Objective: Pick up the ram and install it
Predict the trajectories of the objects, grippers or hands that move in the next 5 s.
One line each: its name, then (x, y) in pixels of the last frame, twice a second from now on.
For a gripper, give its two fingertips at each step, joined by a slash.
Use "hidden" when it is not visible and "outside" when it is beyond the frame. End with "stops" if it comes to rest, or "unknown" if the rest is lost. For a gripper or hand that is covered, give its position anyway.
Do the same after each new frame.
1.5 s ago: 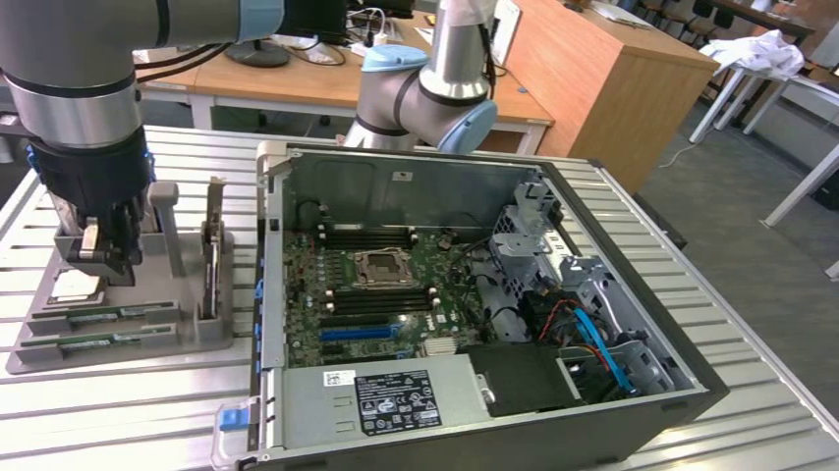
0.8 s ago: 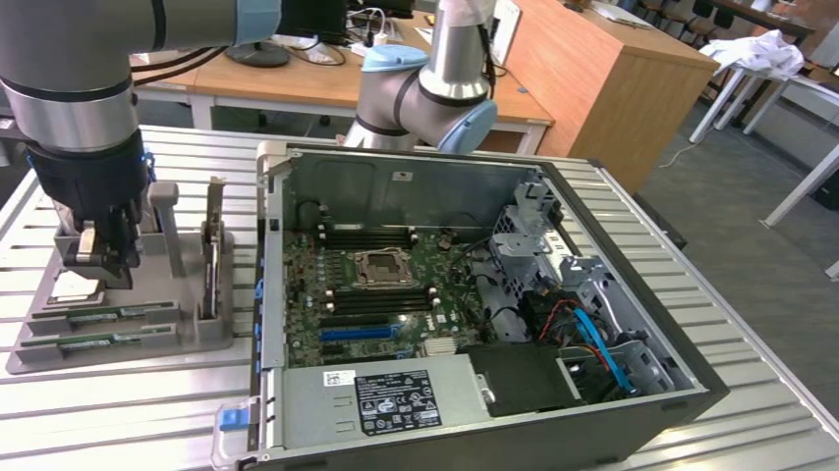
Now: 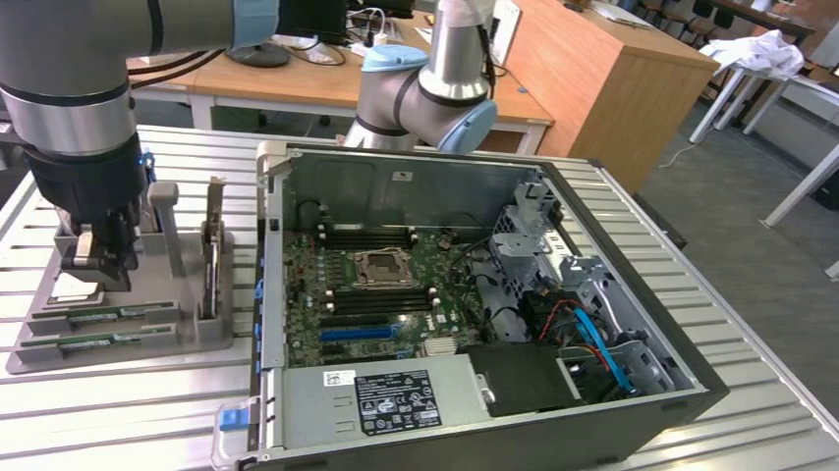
gripper: (126, 270)/(119, 289) (125, 272)/(118, 291) (124, 275)/(117, 294) (123, 278)/(116, 297) (121, 281)/(114, 300) (121, 283)/(114, 303) (121, 285)/(114, 305) stops

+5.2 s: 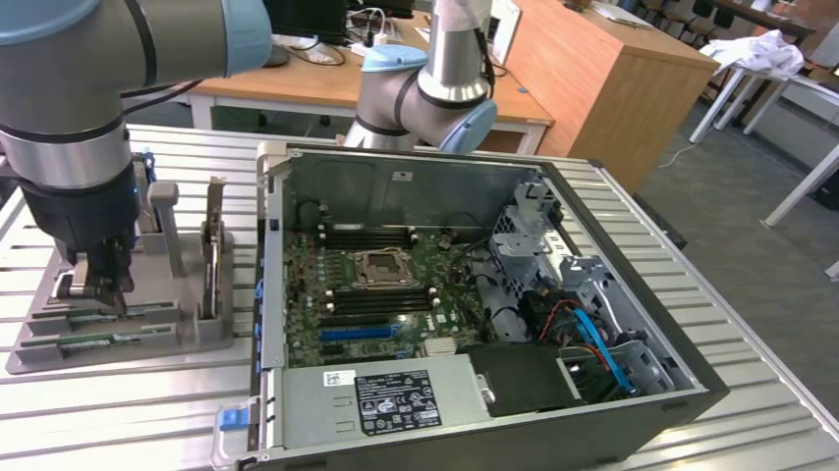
gripper: (122, 293)/(115, 313) (122, 294)/(115, 314) (122, 297)/(116, 317) (121, 299)/(115, 319) (118, 301)/(114, 321) (112, 303)/(108, 323) (111, 307)/(107, 327) (112, 312)/(108, 332) (111, 318)/(108, 338) (112, 322)/(109, 342) (113, 325)/(110, 345)

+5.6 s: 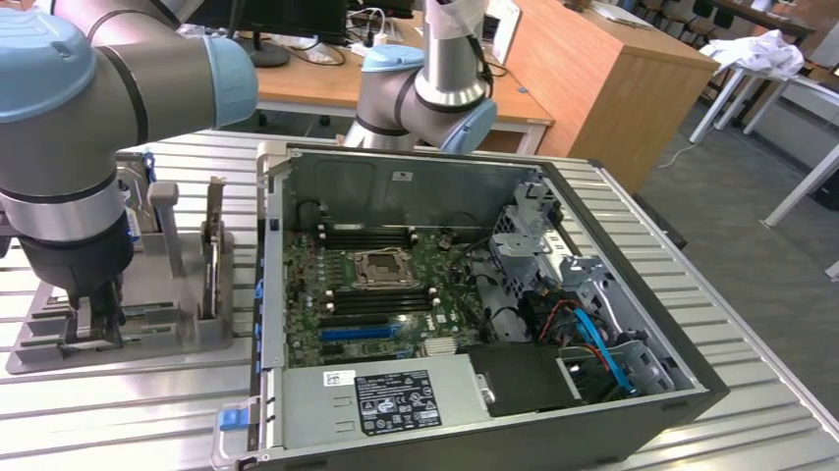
gripper: (114, 327)/(111, 348) (114, 328)/(111, 348) (113, 331)/(112, 345) (113, 337)/(112, 339) (113, 337)/(112, 339) (113, 337)/(112, 338) (112, 334)/(112, 336) (111, 332)/(110, 334) (110, 329)/(109, 331) stops

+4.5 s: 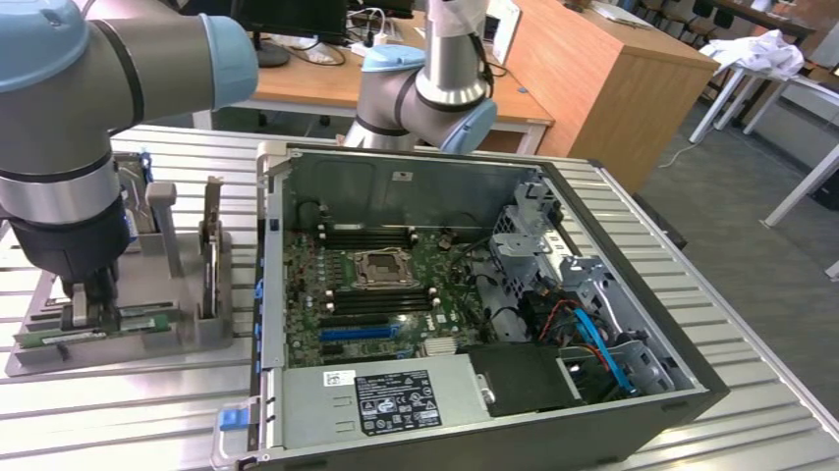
green RAM stick: (93, 332) (92, 331) (91, 329) (90, 327) (89, 325) (88, 324) (87, 322) (85, 321) (85, 318) stops
gripper: (109, 327)/(109, 329) (108, 325)/(108, 327) (107, 323)/(107, 325) (107, 322)/(106, 323) (106, 320)/(106, 321) (105, 318)/(105, 319) (104, 316)/(104, 317) (104, 314)/(103, 316) stops

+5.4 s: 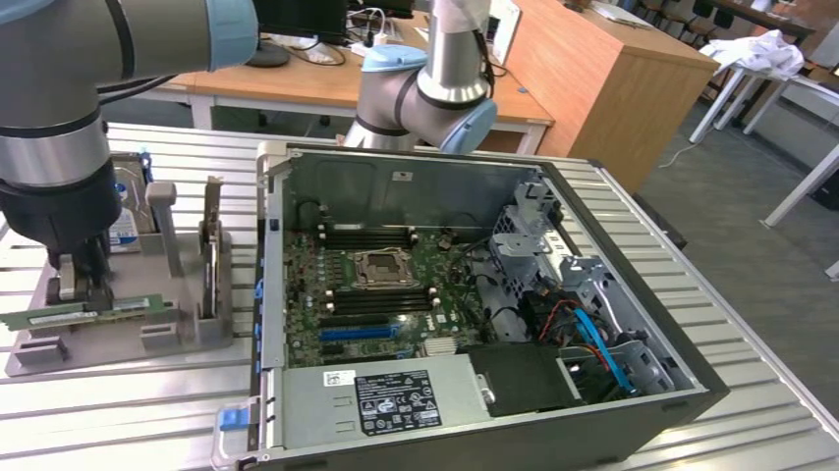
green RAM stick: (81, 313) (80, 310) (80, 308) (79, 305) (78, 303) (76, 299) (75, 296) (74, 292) (72, 290) (71, 287) (69, 283)
gripper: (101, 307)/(100, 308) (100, 304)/(99, 306) (99, 301)/(98, 303) (97, 299)/(97, 300) (96, 296)/(96, 298) (95, 293)/(95, 295) (94, 290)/(93, 292) (93, 286)/(92, 288) (91, 283)/(91, 285) stops

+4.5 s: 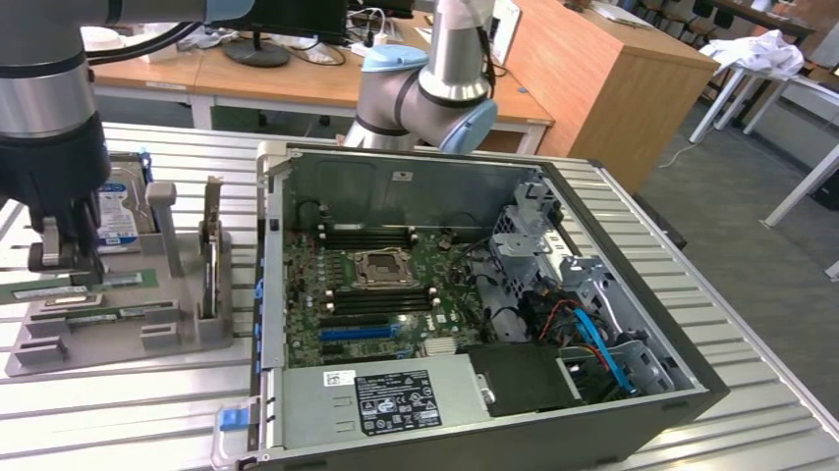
green RAM stick: (71, 287) (69, 283) (67, 279) (65, 275) (62, 271) (60, 267) (58, 263) (56, 259) (53, 256) (51, 252) (48, 249)
gripper: (90, 281)/(90, 283) (89, 278)/(89, 280) (88, 275)/(87, 276) (86, 271)/(86, 273) (85, 267)/(84, 268) (83, 263)/(83, 264) (82, 259)/(81, 260) (80, 255)/(80, 257) (78, 251)/(78, 253) (77, 247)/(76, 248) (75, 242)/(75, 244)

